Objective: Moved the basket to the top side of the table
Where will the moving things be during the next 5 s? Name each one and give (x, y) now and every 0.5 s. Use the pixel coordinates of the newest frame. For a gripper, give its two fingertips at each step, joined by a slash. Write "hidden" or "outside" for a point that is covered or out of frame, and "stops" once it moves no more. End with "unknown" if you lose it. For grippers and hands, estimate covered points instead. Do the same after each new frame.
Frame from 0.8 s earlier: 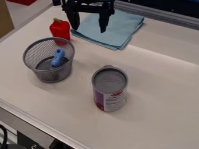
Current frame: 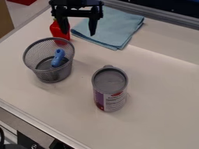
wire mesh basket: (49, 59) (49, 59) (49, 59) (50, 59) (52, 59) (56, 50) (72, 29) (113, 22) (145, 32) (149, 38) (149, 39)
blue plastic utensil: (58, 58) (58, 58) (58, 58) (59, 58) (60, 57) (65, 48) (80, 26) (119, 20) (150, 31) (155, 37) (154, 40)
black robot gripper: (65, 34)/(92, 36) (60, 45)/(87, 44) (65, 52)/(92, 51) (68, 56)/(87, 56) (71, 59)/(81, 61) (76, 52)/(82, 54) (93, 30)/(100, 33) (133, 25)/(140, 29) (161, 38)/(167, 43) (162, 42)/(168, 48) (160, 42)/(177, 50)

